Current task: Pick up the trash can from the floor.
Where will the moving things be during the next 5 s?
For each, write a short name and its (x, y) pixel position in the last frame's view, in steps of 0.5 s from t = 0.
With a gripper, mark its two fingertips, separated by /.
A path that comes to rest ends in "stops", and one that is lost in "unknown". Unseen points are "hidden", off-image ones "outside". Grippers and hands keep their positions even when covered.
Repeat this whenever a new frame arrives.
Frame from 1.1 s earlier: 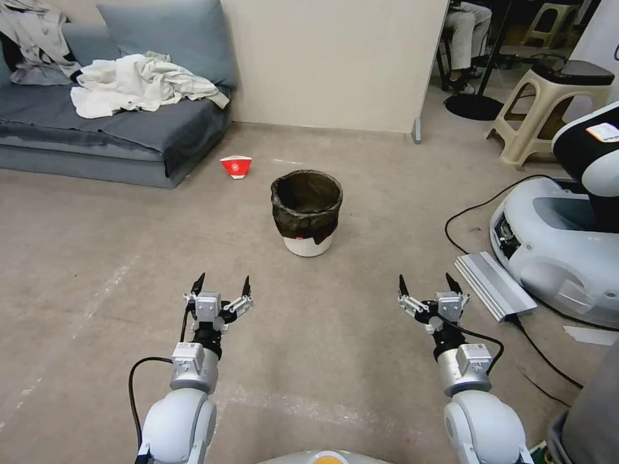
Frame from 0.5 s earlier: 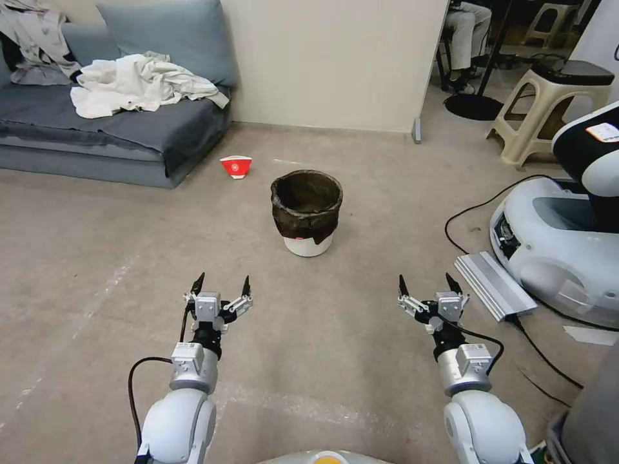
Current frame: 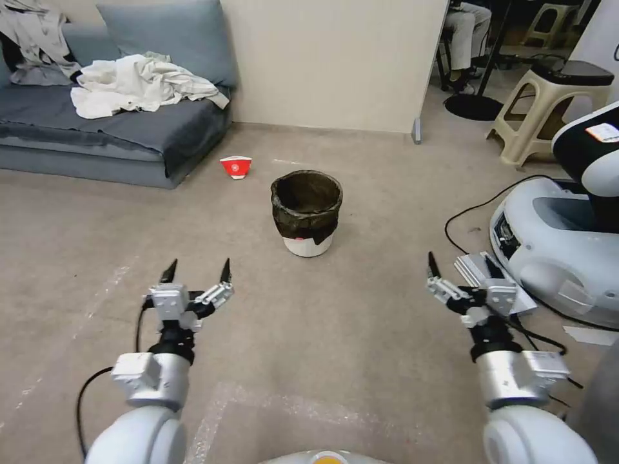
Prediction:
white trash can with black liner: (307, 212) (307, 212) (307, 215) (307, 223) (306, 234) (306, 248) (306, 263) (307, 283) (306, 303) (306, 317) (307, 321)
robot's left gripper: (177, 260)/(229, 258) (169, 261)/(222, 259) (170, 262)/(223, 260) (170, 263)/(223, 260) (169, 263)/(221, 260) (167, 263)/(220, 260) (166, 263)/(219, 260) (166, 263)/(219, 260) (166, 264)/(218, 261) (167, 265)/(219, 262) (204, 276)/(248, 272)
robot's right gripper: (489, 252)/(433, 248) (493, 244)/(437, 240) (486, 245)/(432, 242) (486, 245)/(431, 242) (485, 245)/(431, 242) (485, 245)/(431, 242) (484, 244)/(429, 242) (482, 245)/(428, 243) (479, 245)/(426, 244) stops

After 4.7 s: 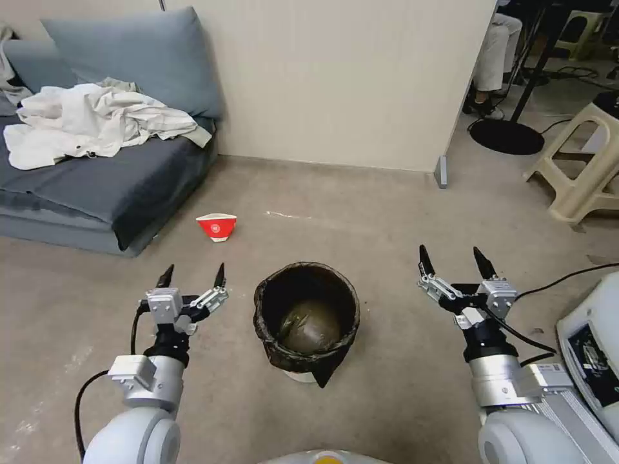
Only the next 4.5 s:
white trash can with black liner: (307, 321) (307, 321) (307, 321) (307, 321) (306, 322) (303, 329) (298, 324) (289, 308) stops
robot's left gripper: (177, 267)/(226, 264) (221, 288)/(262, 283) (226, 306)/(265, 299) (238, 315)/(275, 306) (252, 321)/(275, 314) (262, 318)/(266, 317) (256, 308)/(258, 308) (243, 294)/(245, 293) stops
robot's right gripper: (477, 245)/(424, 243) (475, 245)/(423, 242) (476, 246)/(423, 243) (478, 247)/(425, 244) (479, 248)/(427, 245) (477, 251)/(425, 248) (480, 251)/(427, 248) (484, 251)/(431, 247) (490, 250)/(435, 247) (495, 249)/(439, 246)

